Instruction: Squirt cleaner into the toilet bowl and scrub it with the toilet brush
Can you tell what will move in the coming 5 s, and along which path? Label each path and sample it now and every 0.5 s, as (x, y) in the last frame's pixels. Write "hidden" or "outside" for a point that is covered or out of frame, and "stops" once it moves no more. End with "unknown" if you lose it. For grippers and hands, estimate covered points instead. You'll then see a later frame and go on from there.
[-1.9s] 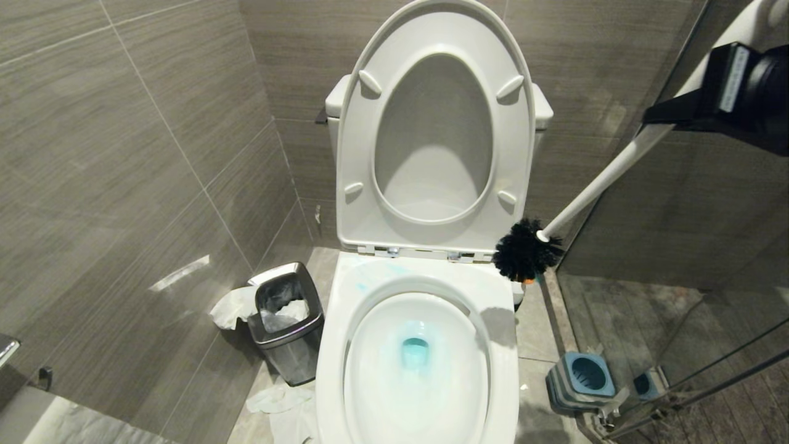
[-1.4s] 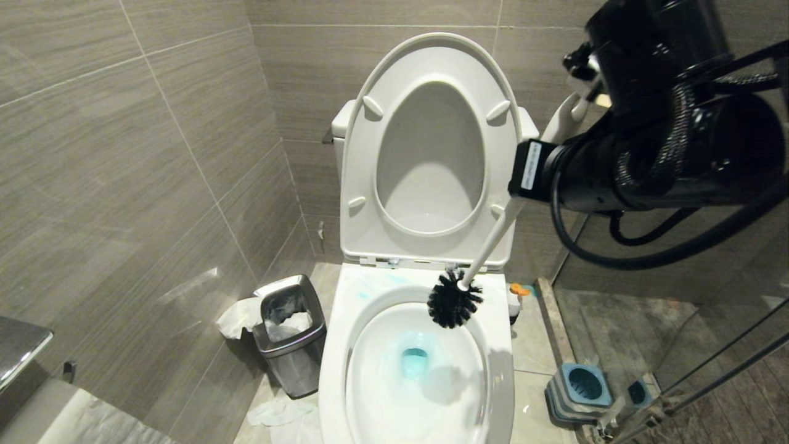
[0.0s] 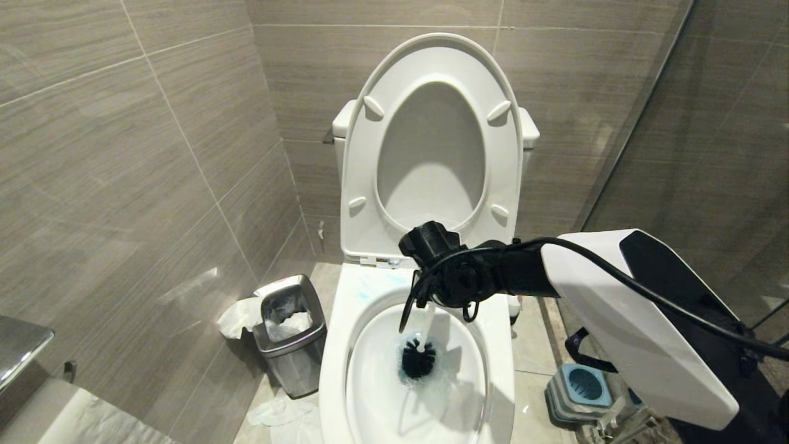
toilet brush with white handle and black bristles: (428, 321) (434, 317) (443, 300) (440, 308) (437, 316) (434, 324) (435, 315) stops
robot's right gripper: (440, 287) (446, 288) (453, 269) (446, 284) (444, 288) (443, 296) (445, 291) (441, 281) (440, 289) stops

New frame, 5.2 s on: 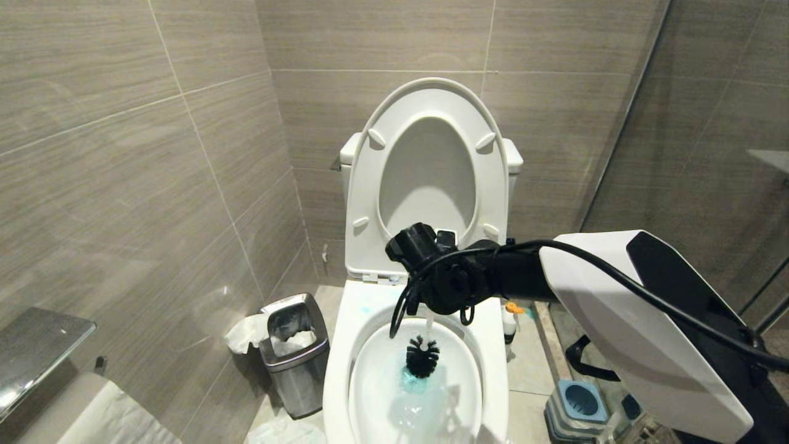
toilet brush with white handle and black bristles: (432, 316) (428, 314) (424, 322) (425, 324) (427, 319) (420, 325) (403, 339) (413, 311) (418, 300) (408, 333) (407, 318)
robot's right gripper: (439, 288) (433, 283) (427, 298) (426, 295) (433, 322) (418, 281) (404, 320) (452, 310) (416, 273) (416, 306) (460, 291)

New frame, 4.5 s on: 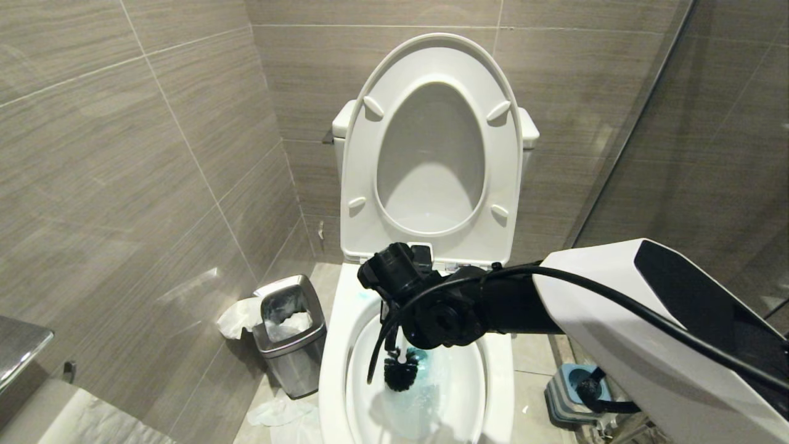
toilet brush with white handle and black bristles: (408, 334) (407, 319) (405, 304) (413, 300) (439, 320) (451, 325) (435, 300) (413, 305) (411, 355) (453, 341) (422, 332)
robot's right gripper: (414, 304) (459, 294) (442, 256) (408, 277) (424, 307) (483, 289) (464, 251) (418, 279) (422, 336) (473, 316) (452, 283)

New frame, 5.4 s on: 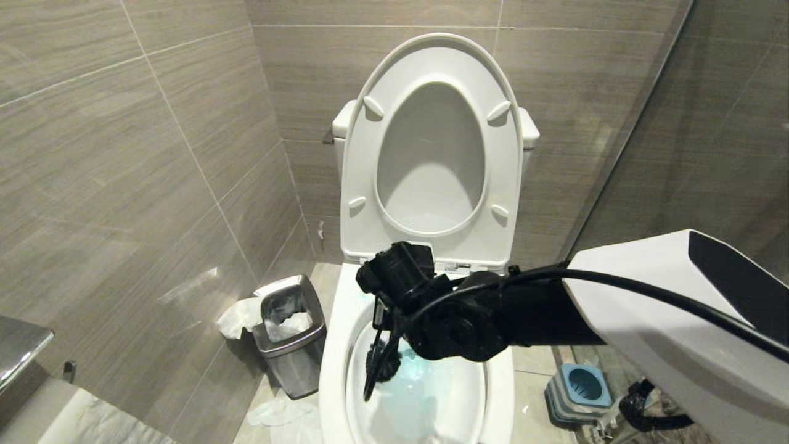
toilet brush with white handle and black bristles: (397, 326) (451, 341) (457, 321) (433, 318) (433, 323) (450, 305) (444, 310) (438, 322) (451, 318) (463, 315) (452, 330)
robot's right gripper: (407, 307) (456, 353) (468, 298) (445, 301) (430, 316) (456, 283) (457, 290) (431, 313) (424, 310) (472, 289) (455, 303)

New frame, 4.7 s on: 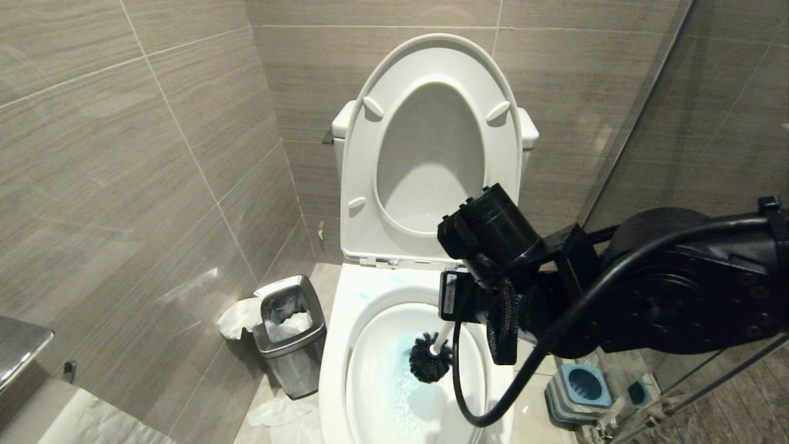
toilet brush with white handle and black bristles: (469, 313) (437, 345) (408, 337) (413, 321) (447, 324) (422, 358) (413, 315) (451, 312) (456, 349) (437, 324) (425, 310)
robot's right gripper: (471, 292) (446, 321) (408, 328) (419, 294) (460, 308) (433, 342) (424, 299) (476, 289) (469, 340) (430, 303) (441, 292)

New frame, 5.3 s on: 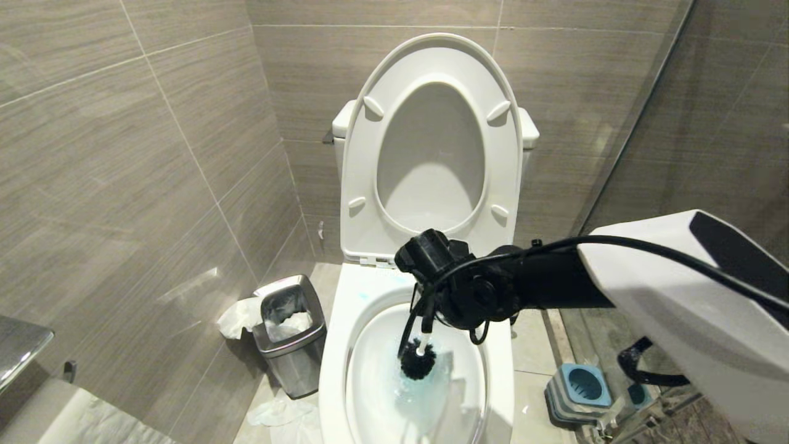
toilet brush with white handle and black bristles: (429, 318) (430, 315) (440, 280) (425, 299) (424, 317) (433, 294) (438, 294) (432, 296) (410, 311) (429, 340) (459, 310)
robot's right gripper: (442, 303) (440, 300) (453, 265) (438, 286) (431, 300) (450, 280) (454, 281) (443, 280) (421, 293) (443, 321) (467, 289)

